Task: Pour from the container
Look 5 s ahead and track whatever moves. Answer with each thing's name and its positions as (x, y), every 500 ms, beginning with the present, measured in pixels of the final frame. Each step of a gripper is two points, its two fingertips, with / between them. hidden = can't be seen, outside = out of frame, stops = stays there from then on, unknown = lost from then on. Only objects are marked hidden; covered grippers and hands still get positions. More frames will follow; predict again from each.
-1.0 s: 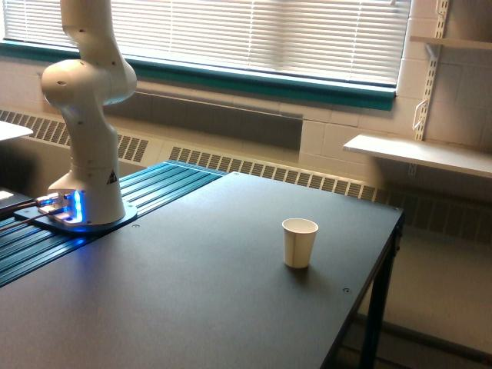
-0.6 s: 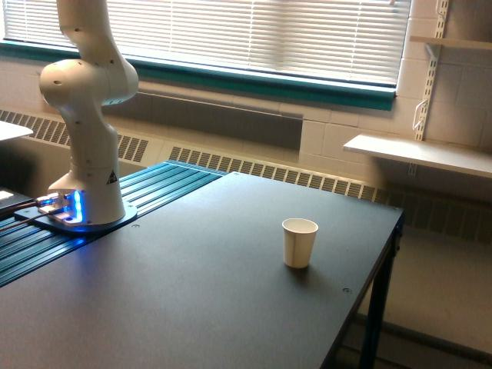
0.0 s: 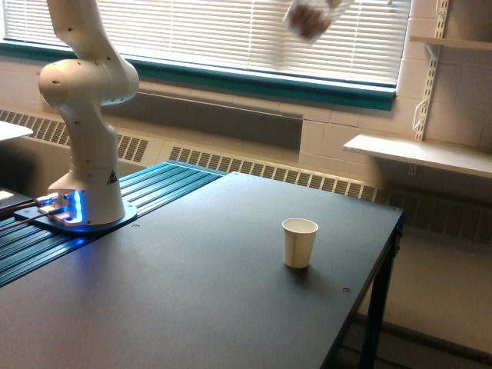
clear plastic cup: (320, 8) (302, 72) (307, 135) (305, 145) (300, 164) (291, 185) (290, 188) (288, 195) (286, 200) (292, 199) (294, 199)
wrapped candies: (308, 22) (283, 88) (290, 144) (288, 149) (286, 164) (279, 185) (284, 191) (281, 198) (283, 215) (293, 228) (297, 234)
gripper: outside (295, 67)/(298, 67) (303, 131)/(305, 131) (302, 146)/(304, 145) (295, 160)/(298, 159) (285, 180)/(287, 179) (282, 183)/(285, 182) (281, 185)/(284, 183) (274, 194)/(277, 193) (282, 190)/(285, 189) (282, 191)/(285, 190)

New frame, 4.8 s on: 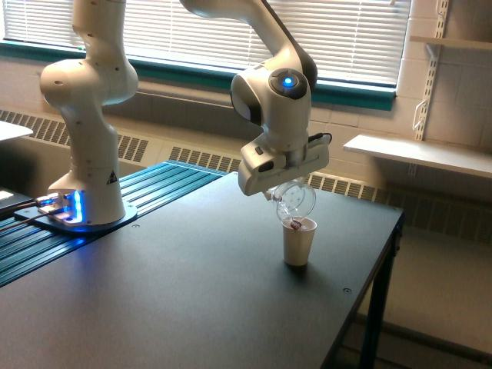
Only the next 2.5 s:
clear plastic cup: (293, 199) (294, 198) (296, 197) (297, 197) (297, 190) (298, 175)
gripper: (283, 190)/(286, 189) (282, 192)/(285, 191) (287, 188)/(290, 187) (287, 189)/(291, 188) (287, 182)/(291, 181) (289, 169)/(292, 168)

